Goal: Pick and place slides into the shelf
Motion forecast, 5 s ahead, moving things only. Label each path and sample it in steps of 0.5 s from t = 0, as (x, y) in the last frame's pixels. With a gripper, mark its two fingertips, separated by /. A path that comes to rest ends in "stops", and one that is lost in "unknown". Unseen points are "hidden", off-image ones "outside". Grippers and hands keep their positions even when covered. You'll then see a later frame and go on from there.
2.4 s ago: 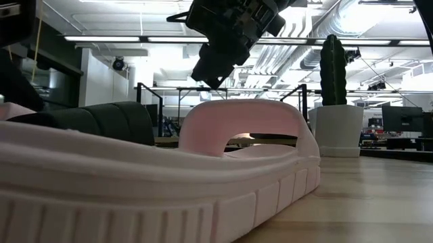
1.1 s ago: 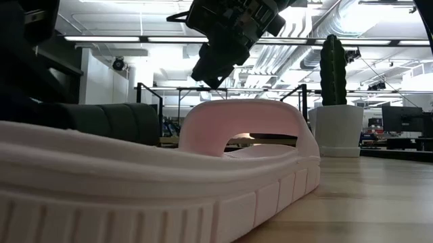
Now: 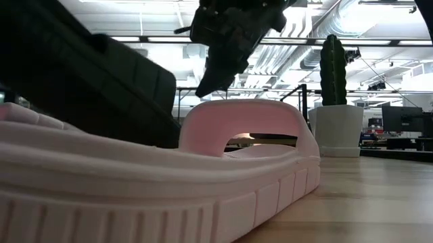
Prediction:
black slide sandal: (83, 76) (123, 49) (152, 30) (160, 23) (168, 17) (183, 9) (192, 5) (194, 4) (196, 4) (199, 3) (201, 4)
robot's left gripper: (97, 34)/(97, 34) outside outside outside outside outside outside outside outside outside outside
robot's right gripper: (197, 95)/(197, 95) (200, 74)/(200, 74) (201, 67)/(201, 67) (205, 18)/(205, 18) outside outside/(217, 6) outside/(223, 16) outside/(222, 15) outside/(216, 16) outside/(212, 15) outside/(207, 18)

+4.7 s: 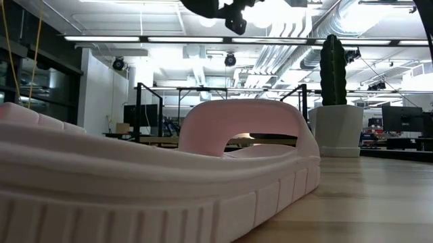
black slide sandal: (201, 3) (202, 5) (204, 5) (208, 6) (229, 20) (233, 38) (234, 57) (234, 77) (233, 95) (233, 107) (234, 116)
robot's right gripper: outside/(211, 10) outside/(206, 17) (208, 14)/(208, 16) (212, 22)/(212, 22) (224, 16)/(224, 16) (231, 22)/(231, 22) (234, 39)/(234, 39) (234, 67)/(234, 67) (235, 81)/(235, 81) (237, 91)/(237, 91) (239, 99)/(239, 99)

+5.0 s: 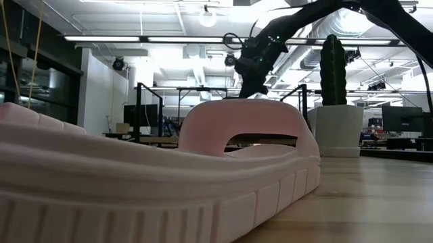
robot's right gripper: (239, 99)/(239, 99) (237, 102)/(237, 102) (238, 103)/(238, 104) (239, 105)/(242, 106) (229, 99)/(231, 102) (221, 100)/(221, 100) (211, 122)/(211, 122) (220, 129)/(220, 129) (206, 123)/(206, 123) (184, 99)/(184, 99) (178, 89)/(178, 89)

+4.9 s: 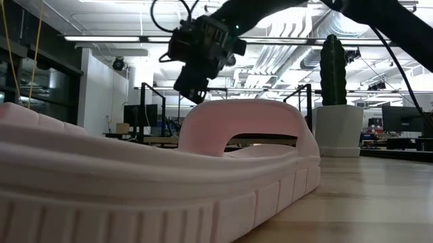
robot's left gripper: outside outside outside outside outside outside (15, 4)/outside (2, 8)/outside (3, 14)/outside (7, 43)/outside (18, 38)/outside
robot's right gripper: (176, 86)/(176, 86) (190, 99)/(190, 99) (193, 95)/(193, 95) (194, 77)/(194, 77) (156, 56)/(156, 56) (132, 33)/(132, 33) (119, 34)/(119, 34) (123, 51)/(123, 51) (126, 57)/(126, 57) (129, 60)/(131, 63) (128, 57)/(131, 65)

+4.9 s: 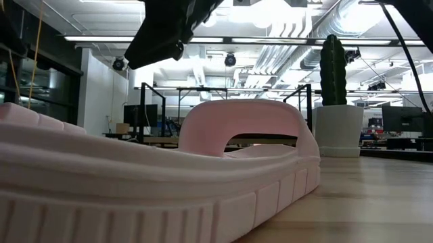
pink slide sandal: (30, 135) (30, 135) (30, 135) (30, 135) (33, 134) (34, 134) (43, 128) (57, 101) (66, 105) (76, 83) (111, 59)
robot's left gripper: (17, 38)/outside (14, 40)/outside (42, 104)/(4, 128) (68, 114)/(38, 137) (62, 118)/(48, 129) (58, 122)/(52, 126) (66, 114)/(65, 115) (85, 82)/(84, 83) (99, 85)/(99, 86) (112, 73)/(112, 73) (142, 32)/(142, 33)
robot's right gripper: (128, 56)/(130, 64) (128, 56)/(130, 64) (128, 56)/(130, 64) (128, 56)/(130, 64) (128, 56)/(130, 64) (128, 56)/(130, 64) (134, 63)/(137, 71) (145, 76)/(149, 81) (172, 81)/(177, 83) (188, 68)/(193, 70) (194, 68)/(199, 70)

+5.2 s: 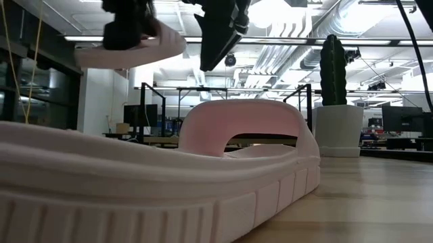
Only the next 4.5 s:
pink slide sandal: (131, 49) (141, 25) (158, 17) (170, 24) (173, 47) (175, 70) (176, 89) (175, 104) (172, 113) (168, 117)
robot's left gripper: (153, 26)/(153, 26) (159, 13)/(159, 13) (156, 1)/(156, 1) (185, 20)/(185, 20) (182, 49)/(182, 49) (180, 70)/(180, 70) (177, 83)/(177, 83) (181, 98)/(181, 98) (177, 105)/(177, 105) (170, 112)/(170, 112)
robot's right gripper: (202, 71)/(207, 71) (217, 53)/(223, 51) (236, 17)/(242, 15) (259, 1)/outside stops

